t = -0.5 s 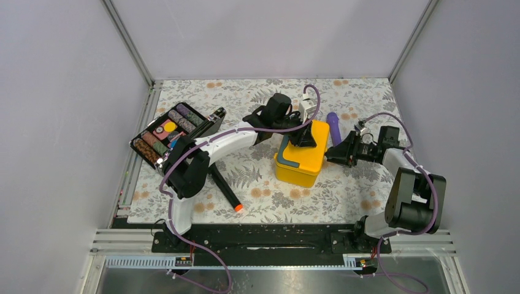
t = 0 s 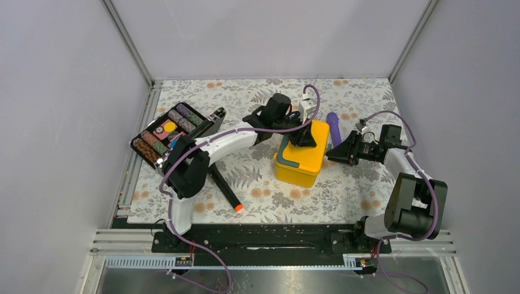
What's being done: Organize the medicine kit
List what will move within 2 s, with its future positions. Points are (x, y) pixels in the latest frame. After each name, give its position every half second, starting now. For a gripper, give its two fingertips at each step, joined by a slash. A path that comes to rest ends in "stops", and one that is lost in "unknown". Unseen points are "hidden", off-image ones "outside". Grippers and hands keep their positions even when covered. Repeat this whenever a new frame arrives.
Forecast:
robot's left gripper: (315, 143)/(316, 145) (315, 143)/(316, 145) (315, 142)/(316, 145) (315, 141)/(318, 146) (305, 119)/(314, 137)
robot's right gripper: (326, 153)/(328, 157) (327, 153)/(328, 156) (326, 155)/(328, 158) (328, 155)/(330, 158) (335, 139)/(348, 143)

